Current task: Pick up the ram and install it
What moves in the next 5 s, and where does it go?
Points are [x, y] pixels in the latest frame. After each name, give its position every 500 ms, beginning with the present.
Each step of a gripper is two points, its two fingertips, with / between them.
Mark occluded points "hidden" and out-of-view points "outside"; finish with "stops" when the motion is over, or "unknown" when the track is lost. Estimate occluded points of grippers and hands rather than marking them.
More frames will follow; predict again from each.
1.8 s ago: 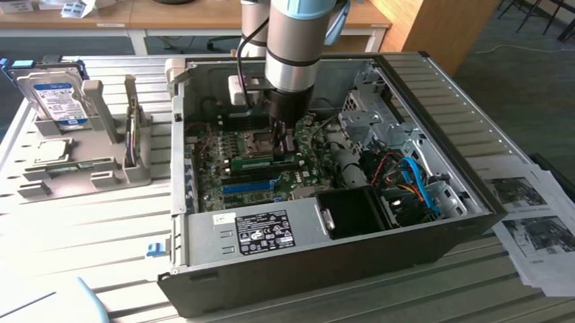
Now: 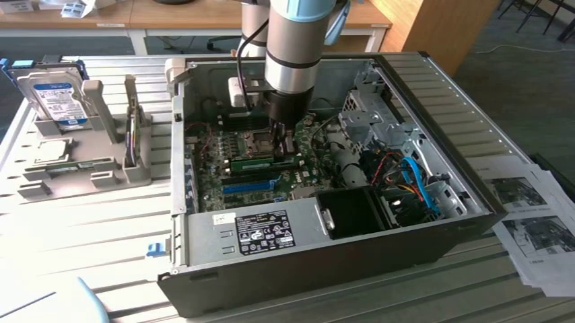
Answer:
black robot gripper: [279, 162]/[278, 159] [279, 162]/[278, 158] [279, 161]/[278, 158] [279, 160]/[278, 156] [280, 155]/[279, 151] [281, 150]/[280, 147] [282, 145]/[281, 142] [283, 141]/[282, 137] [284, 136]/[283, 132] [285, 132]/[284, 128] [286, 127]/[284, 124]

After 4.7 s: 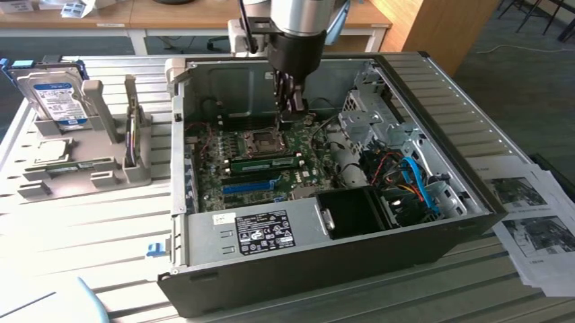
black robot gripper: [286, 130]/[284, 127] [286, 126]/[285, 122] [287, 121]/[285, 118] [287, 118]/[286, 114] stops

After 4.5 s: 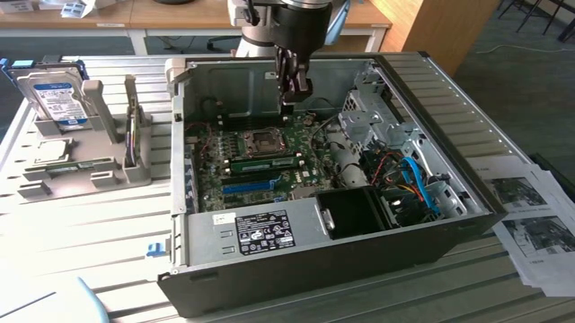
black robot gripper: [287, 115]/[286, 111] [288, 115]/[286, 111] [288, 114]/[286, 111] [288, 114]/[286, 110] [291, 114]/[289, 110] [295, 113]/[293, 109] [301, 113]/[299, 109] [305, 113]/[303, 109] [308, 112]/[306, 109] stops

